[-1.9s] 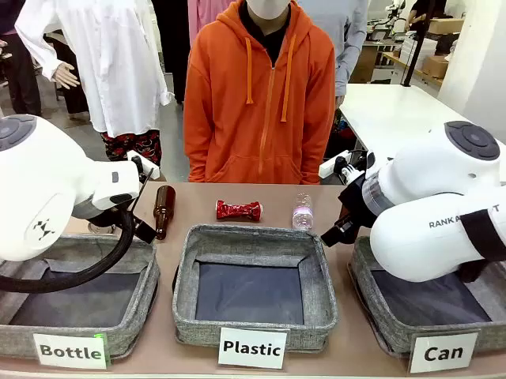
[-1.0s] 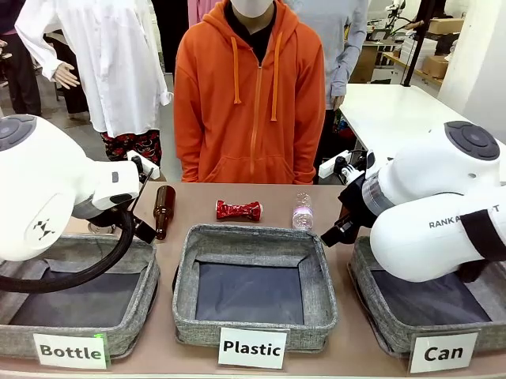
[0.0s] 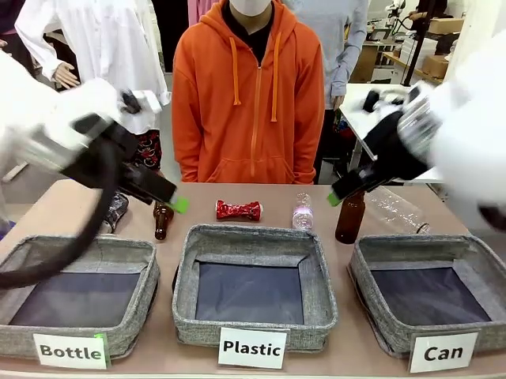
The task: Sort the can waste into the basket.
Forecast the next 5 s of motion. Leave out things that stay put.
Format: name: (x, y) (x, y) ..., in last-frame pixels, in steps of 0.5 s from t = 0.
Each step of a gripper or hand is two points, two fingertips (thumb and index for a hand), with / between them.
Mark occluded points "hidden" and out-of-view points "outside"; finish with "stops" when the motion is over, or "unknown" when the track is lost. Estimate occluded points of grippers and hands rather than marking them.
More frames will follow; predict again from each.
small plastic bottle with pink label: (303, 215) (303, 215) (303, 215) (303, 215) (305, 216) (299, 222) (277, 231) (269, 247) (270, 266) (270, 285) (270, 285)
hand on the right: outside outside outside (272, 159)/(271, 165) (283, 185)/(285, 189) (288, 210)/(294, 214) (274, 210)/(278, 217) (268, 201)/(272, 208) (268, 186)/(271, 193) (267, 171)/(270, 177) outside
robot's left gripper: (184, 211)/(155, 201) (36, 153)/(36, 172) outside outside outside (71, 154)/(38, 167) (87, 162)/(49, 162) (101, 183)/(68, 183) (116, 202)/(86, 206) (125, 220)/(96, 224) (131, 216)/(102, 218)
robot's right gripper: (362, 192)/(330, 203) (452, 189)/(440, 161) outside outside stops

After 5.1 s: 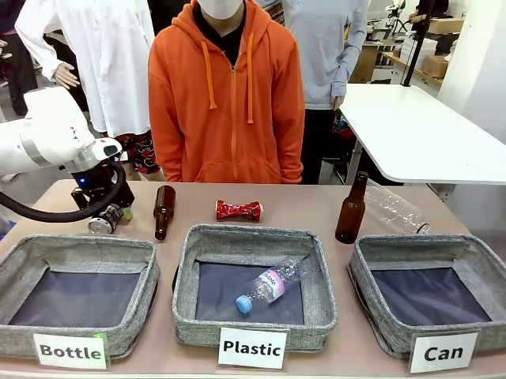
crushed black can: (109, 212) (111, 214) (108, 209) (59, 188) (41, 175) (50, 170) (59, 165) hidden hidden hidden (100, 175)
brown glass bottle: (164, 211) (164, 211) (164, 211) (164, 211) (156, 212) (142, 215) (129, 217) (111, 259) (108, 288) (112, 290) (113, 290)
hand on the left: outside outside outside (214, 178)/(210, 183) (199, 184)/(190, 188) (174, 194)/(158, 197) (148, 204)/(125, 206) (128, 242)/(101, 253) (125, 253)/(100, 269) (174, 205)/(161, 215) outside
robot's left gripper: (130, 217)/(103, 219) (117, 221)/(116, 221) (121, 218)/(109, 219) (80, 176)/(70, 176) (7, 228)/(7, 220) (22, 215)/(19, 209) (97, 195)/(97, 183) outside outside outside outside

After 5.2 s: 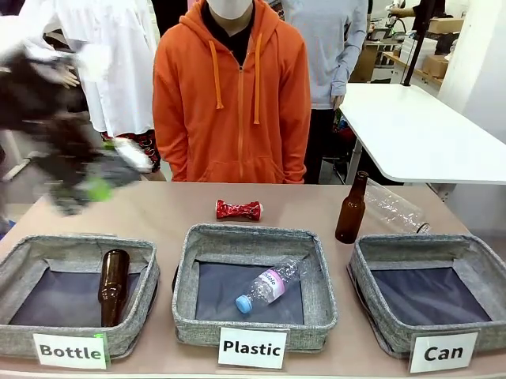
crushed black can: (100, 175) (310, 183) (432, 212) (447, 253) (451, 292) (443, 285) stops
small plastic bottle with pink label: (270, 285) (270, 285) (270, 285) (270, 285) (270, 285) (270, 285) (270, 285) (270, 285) (280, 287) (300, 291) (300, 291)
large clear plastic bottle: (392, 208) (392, 208) (392, 208) (392, 208) (392, 208) (396, 208) (365, 175) (301, 158) (239, 255) (236, 287) (236, 287)
hand on the right: outside outside outside outside outside (362, 188)/(384, 186) (339, 164)/(359, 174) (288, 149)/(297, 167) (254, 211)/(257, 222) (247, 238)/(257, 248) outside
robot's left gripper: (96, 197)/(100, 184) (313, 199)/(310, 187) (447, 231)/(442, 218) (453, 261)/(443, 228) (450, 257)/(441, 225) (420, 265)/(414, 235) (280, 212)/(278, 192) (64, 160)/(63, 172) outside outside outside
robot's right gripper: outside outside outside outside outside outside outside (454, 235)/(459, 191) (428, 225)/(434, 178) (429, 233)/(432, 186) (429, 233)/(432, 186)

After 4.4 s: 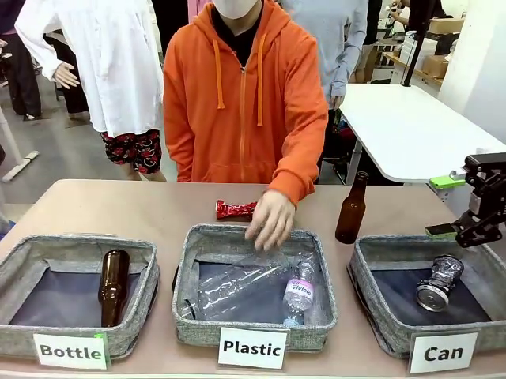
brown glass bottle: (352, 209) (352, 209) (352, 209) (352, 209) (352, 209) (352, 209) (352, 209) (327, 191) (295, 168) (263, 150) (225, 152)
hand on the left: outside outside outside outside outside outside outside outside outside (247, 148)/(236, 156) (239, 148)/(228, 166)
hand on the right: (247, 238)/(257, 248) outside outside outside outside outside outside outside outside (255, 142)/(253, 158) (247, 148)/(244, 156)
robot's right gripper: (429, 232)/(432, 186) (429, 233)/(432, 186) (430, 236)/(432, 191) (413, 245)/(384, 227) (377, 231)/(340, 230) (370, 218)/(327, 215) (305, 218)/(263, 228) (347, 217)/(315, 235) outside outside (429, 208)/(388, 186)

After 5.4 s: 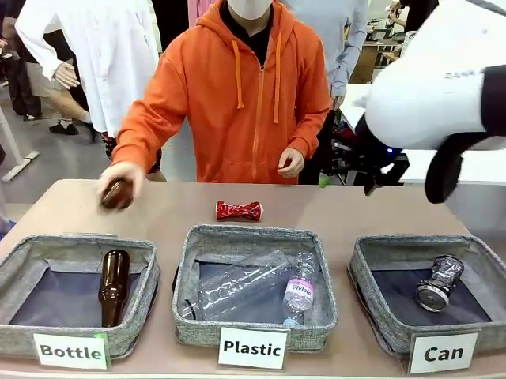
brown glass bottle: (117, 194) (80, 275) (60, 295) (56, 295) (64, 295) stops
hand on the left: (137, 196)/(101, 199) (100, 261)/(66, 275) (109, 197)/(93, 197) (183, 180)/(177, 186) outside outside outside outside outside outside outside
robot's left gripper: outside outside outside outside outside (15, 206)/(15, 241) (6, 199)/(9, 235) stops
robot's right gripper: (367, 195)/(326, 185) (319, 193)/(281, 190) (284, 201)/(249, 199) (269, 217)/(236, 222) (267, 212)/(251, 228) (258, 207)/(255, 227) (249, 198)/(248, 219) (250, 198)/(253, 220) (251, 202)/(254, 223) (253, 195)/(257, 217) (256, 193)/(259, 215)

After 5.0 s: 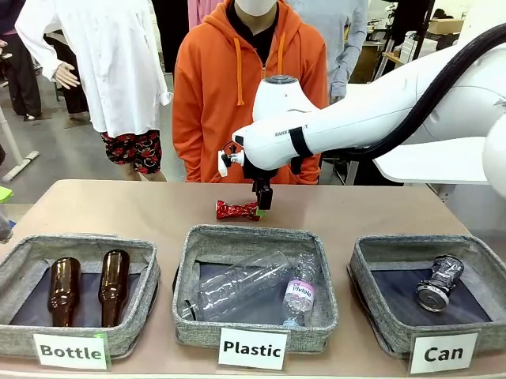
crushed red can: (239, 211) (239, 211) (239, 211) (240, 209) (246, 203) (257, 187) (269, 171) (379, 218) (489, 265) (476, 257) (454, 249)
robot's right gripper: (256, 193)/(259, 215) (253, 198)/(257, 219) (246, 205)/(249, 222) (244, 210)/(246, 222) (246, 218)/(246, 221) (245, 204)/(245, 204) (274, 192)/(274, 192) (388, 230)/(388, 230) outside (492, 264)/outside (475, 225)/(490, 262)

